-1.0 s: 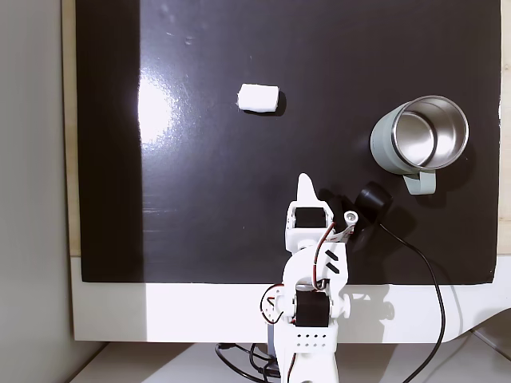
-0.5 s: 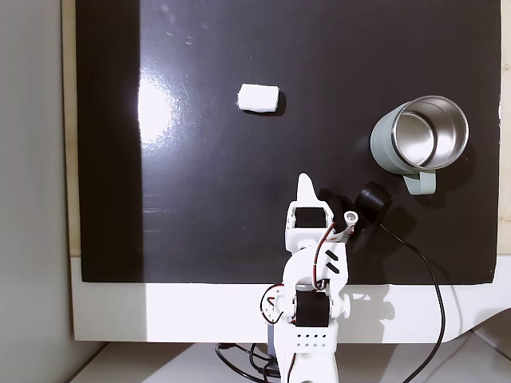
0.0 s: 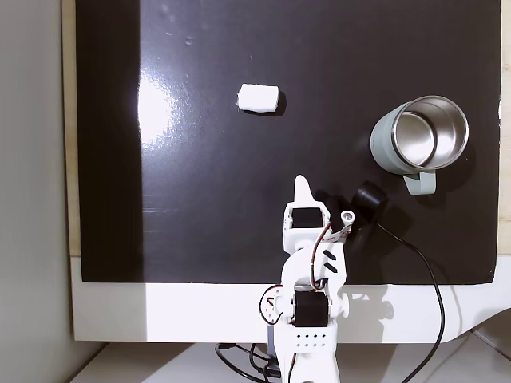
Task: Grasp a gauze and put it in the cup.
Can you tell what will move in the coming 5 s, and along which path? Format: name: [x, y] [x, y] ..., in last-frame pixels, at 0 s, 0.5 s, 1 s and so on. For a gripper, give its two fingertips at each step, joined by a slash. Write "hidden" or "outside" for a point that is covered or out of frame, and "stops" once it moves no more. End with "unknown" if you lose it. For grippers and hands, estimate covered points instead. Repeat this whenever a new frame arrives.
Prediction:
white gauze roll: [258, 98] [258, 98] [258, 98] [258, 98] hidden hidden hidden hidden hidden [417, 124] [443, 128]
gripper: [303, 177]/[303, 177] [282, 161]/[282, 161] [275, 128]/[278, 111] [256, 120]/[262, 93] [253, 110]/[260, 84] [248, 118]/[254, 92] [252, 116]/[254, 111] [252, 104]/[253, 98] [306, 107]/[309, 100] [415, 126]/[421, 119] [440, 130]/[446, 124]

